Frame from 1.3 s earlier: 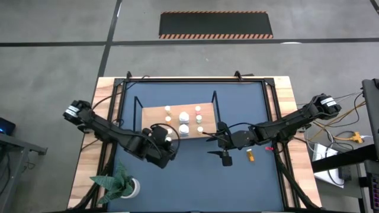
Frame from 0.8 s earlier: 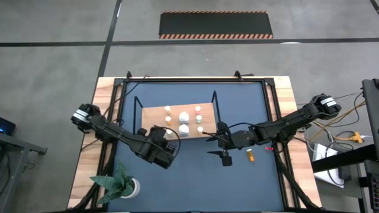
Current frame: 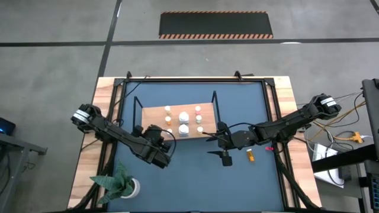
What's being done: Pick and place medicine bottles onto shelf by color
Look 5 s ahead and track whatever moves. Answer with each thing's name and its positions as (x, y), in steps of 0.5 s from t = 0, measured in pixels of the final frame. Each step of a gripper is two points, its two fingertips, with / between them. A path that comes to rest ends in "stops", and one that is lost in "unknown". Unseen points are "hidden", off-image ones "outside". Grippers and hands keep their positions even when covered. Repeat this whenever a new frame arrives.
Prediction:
robot's left gripper: (155, 130)/(159, 133) (157, 131)/(161, 133) (164, 134)/(168, 136) (159, 135)/(163, 137) (156, 132)/(160, 134) (155, 132)/(159, 133) (153, 132)/(159, 135) (153, 133)/(159, 138) (167, 146)/(167, 152) (158, 136)/(158, 136) (155, 134)/(155, 134)

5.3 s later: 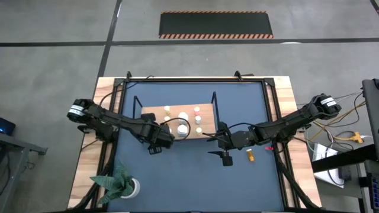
robot's left gripper: (155, 133)/(155, 133) (156, 133)/(156, 133) (155, 130)/(155, 130) (153, 130)/(153, 130) (148, 132)/(148, 132) (148, 131)/(148, 131) (152, 130)/(152, 130) (152, 130)/(152, 130) (174, 132)/(174, 132) (174, 130)/(174, 130) (169, 130)/(169, 130)

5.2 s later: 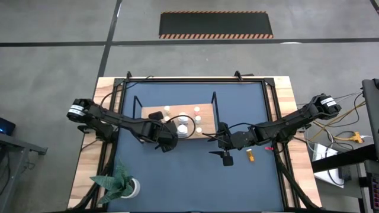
robot's left gripper: (168, 130)/(168, 130) (168, 130)/(168, 130) (167, 130)/(167, 130) (171, 130)/(171, 130) (192, 145)/(192, 145) stops
robot's right gripper: (209, 152)/(208, 142) (209, 152)/(208, 142) (209, 152)/(208, 142) (209, 152)/(208, 142) (218, 161)/(217, 153) (226, 163)/(228, 156) (244, 152)/(250, 146) (247, 162)/(252, 156) (251, 159)/(255, 155) (251, 157)/(253, 155) (240, 161)/(241, 158)

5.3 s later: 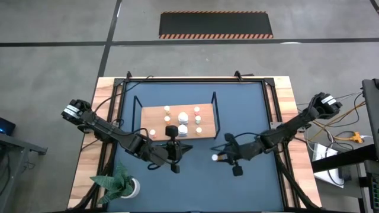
white-capped orange bottle: (218, 157) (209, 155) (203, 153) stops
robot's left gripper: (192, 146)/(192, 146) (196, 147)/(196, 149) (200, 145)/(201, 155) (203, 146)/(204, 155) (203, 149)/(204, 155) stops
robot's right gripper: (218, 161)/(217, 157) (205, 156)/(204, 152) (200, 154)/(200, 150) (200, 154)/(200, 150) (200, 154)/(200, 150) (200, 154)/(200, 150) (200, 154)/(200, 150) (200, 154)/(200, 150) (200, 154)/(200, 150) stops

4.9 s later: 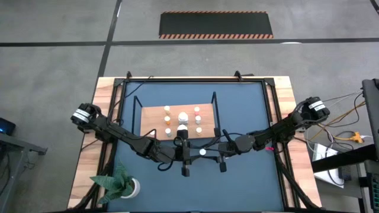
white-capped orange bottle: (203, 153) (197, 144) (173, 127) (159, 117) hidden hidden hidden (166, 125) (164, 123) (163, 118) (166, 118)
robot's left gripper: (204, 149)/(204, 154) (198, 141)/(199, 146) (166, 113)/(168, 116) (155, 112)/(159, 114) (154, 110)/(157, 112) (157, 111)/(160, 113) (158, 109)/(161, 112) (168, 122)/(169, 126) (164, 119)/(166, 123) (163, 115)/(165, 119) (165, 112)/(167, 116)
robot's right gripper: (201, 156)/(200, 148) (203, 155)/(202, 145) (206, 150)/(205, 140) (206, 150)/(205, 140) (206, 150)/(205, 140) (206, 150)/(205, 140) (199, 141)/(200, 131) (184, 125)/(184, 115) (176, 120)/(173, 111) (172, 121)/(170, 112) (169, 120)/(168, 111)

